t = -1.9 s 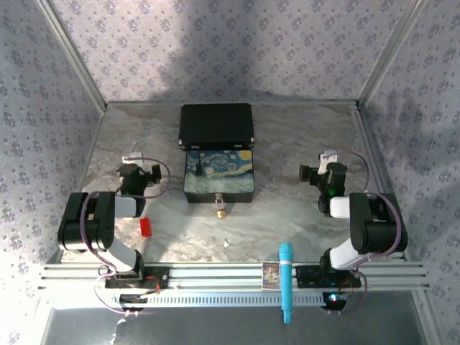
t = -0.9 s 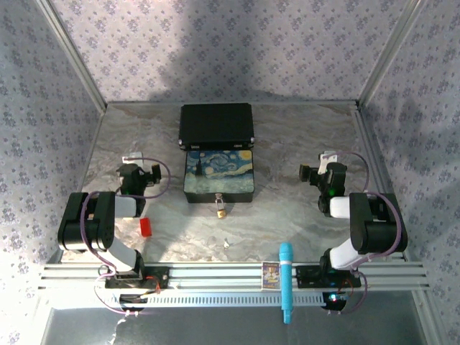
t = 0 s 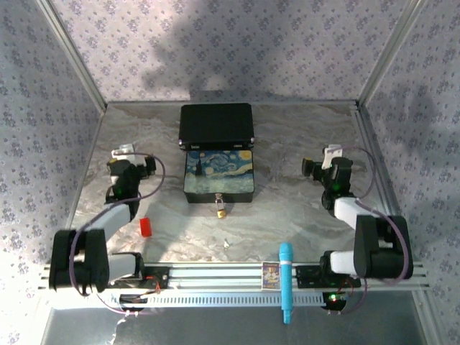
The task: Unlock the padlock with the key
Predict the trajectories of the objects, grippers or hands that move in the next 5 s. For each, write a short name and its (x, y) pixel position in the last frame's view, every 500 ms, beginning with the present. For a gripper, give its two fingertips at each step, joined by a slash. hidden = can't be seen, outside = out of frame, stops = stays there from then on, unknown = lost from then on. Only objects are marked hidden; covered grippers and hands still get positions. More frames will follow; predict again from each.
small silver key: (226, 244) (226, 244) hidden hidden hidden hidden hidden (224, 228) (225, 226) (225, 219) (228, 202)
robot's left gripper: (121, 160)/(146, 155) (150, 167)/(169, 157) (181, 206)/(198, 197) (189, 219)/(206, 211) (186, 221)/(203, 212) (186, 221)/(203, 212) (198, 218)/(210, 211) (215, 217)/(225, 213) (220, 216)/(226, 214) (225, 212)/(225, 212) (230, 190)/(230, 190)
robot's right gripper: (309, 159)/(334, 160) (288, 161)/(310, 165) (246, 215)/(261, 213) (222, 240)/(233, 237) (222, 247)/(230, 245) (225, 247)/(229, 246) (230, 241)/(230, 241) (226, 227)/(226, 227) (228, 225)/(228, 225) (224, 223)/(238, 217) (233, 197)/(242, 191)

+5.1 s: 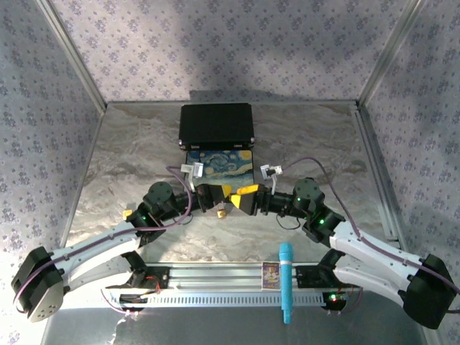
small silver key: (229, 198) (230, 197) (230, 196) (232, 197) (238, 195) (244, 199) (249, 207) (246, 214) (243, 215) stops
robot's left gripper: (231, 188)/(231, 188) (230, 184)/(230, 184) (232, 186)/(232, 186) (233, 189)/(233, 189) (223, 185)/(232, 186) (195, 196)/(218, 192) (197, 212)/(215, 210) (210, 213)/(225, 212) (218, 213)/(226, 213) (223, 211)/(227, 210) (217, 211)/(230, 209)
robot's right gripper: (233, 197)/(238, 192) (233, 196)/(234, 194) (232, 196)/(232, 196) (235, 198)/(235, 197) (240, 195)/(240, 195) (248, 200)/(248, 200) (252, 209)/(253, 209) (248, 215)/(248, 215) (246, 217)/(246, 217) stops

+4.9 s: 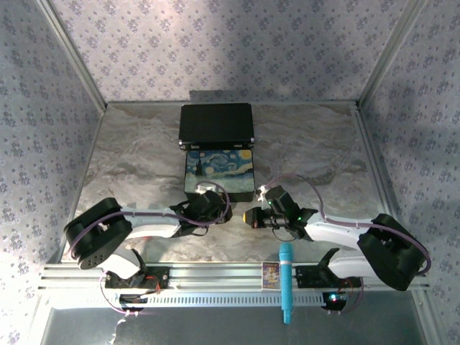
small silver key: (241, 216) (242, 216) (242, 216) (243, 216) (241, 217) (238, 216) (237, 217) (235, 215) (234, 213) (232, 218) (229, 216)
robot's right gripper: (245, 217)/(245, 217) (245, 215)/(245, 215) (247, 215)/(247, 215) (245, 216)/(246, 216) (244, 218)/(244, 218) (242, 217)/(242, 217) (240, 218)/(241, 218) (239, 217)/(239, 217) (237, 214)/(237, 214) (237, 220)/(237, 220) (233, 217)/(233, 217)

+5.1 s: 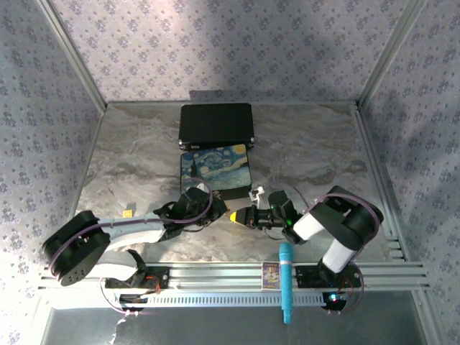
small silver key: (229, 216) (229, 214) (229, 213) (229, 211) (229, 208) (229, 206) (230, 205) (230, 204) stops
robot's left gripper: (226, 208)/(227, 207) (225, 207)/(227, 206) (226, 206)/(227, 205) (225, 205)/(226, 204) (224, 203)/(226, 202) (224, 200)/(225, 199) (225, 197)/(226, 196) (228, 200)/(229, 198) (229, 202)/(230, 200) stops
robot's right gripper: (232, 217)/(232, 217) (234, 215)/(234, 215) (233, 213)/(233, 213) (232, 211)/(232, 211) (233, 207)/(233, 207) (232, 205)/(232, 205) (229, 203)/(229, 203) (235, 201)/(235, 201) stops

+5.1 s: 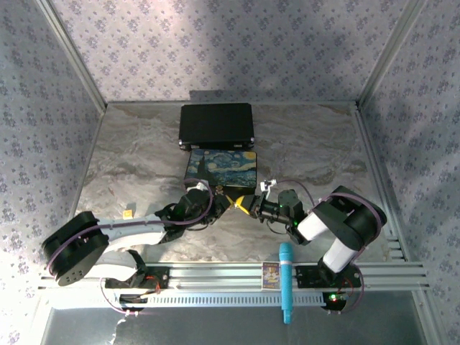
small silver key: (234, 205) (240, 208) (241, 212) (231, 208) (225, 206) (225, 205) (227, 203) (229, 205) stops
brass padlock: (226, 198) (221, 205) hidden (218, 211) stops
robot's left gripper: (230, 203)/(231, 202) (223, 209)/(224, 208) (213, 216)/(220, 211) (209, 205)/(215, 199) (220, 203)/(223, 199) (223, 200)/(223, 200) (223, 197)/(223, 197) (230, 196)/(230, 196) stops
robot's right gripper: (237, 201)/(237, 201) (242, 208)/(242, 208) (244, 213)/(245, 213) (231, 206)/(231, 206) (227, 201)/(227, 201) (226, 201)/(226, 201) (231, 199)/(244, 199) (233, 204)/(241, 202) (233, 204)/(235, 203) stops

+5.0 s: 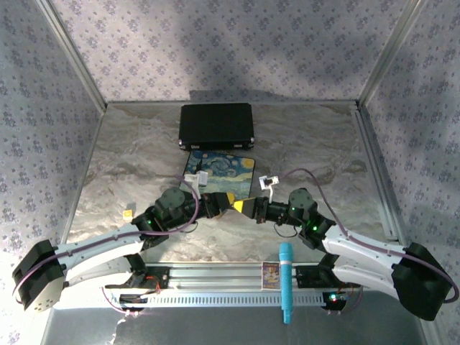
small silver key: (232, 204) (240, 206) (245, 210) (252, 214) (255, 217) (251, 217) (247, 217) (241, 218) (234, 218) stops
brass padlock: (218, 211) (218, 211) (218, 211) hidden hidden (219, 213) hidden hidden (224, 208) (224, 202) (224, 200)
robot's left gripper: (230, 196)/(233, 196) (201, 205)/(214, 200) (209, 212)/(218, 208) (237, 205)/(245, 200) (233, 203)/(246, 197) (206, 210)/(218, 206) (214, 211)/(225, 210) (222, 211)/(224, 211) (225, 210)/(226, 210) (225, 206)/(226, 205) (226, 203)/(227, 202)
robot's right gripper: (236, 204)/(236, 204) (243, 208)/(243, 208) (249, 212)/(250, 212) (255, 217)/(255, 217) (259, 219)/(259, 219) (254, 221)/(254, 221) (250, 220)/(250, 220) (245, 223)/(245, 223) (237, 221)/(237, 221) stops

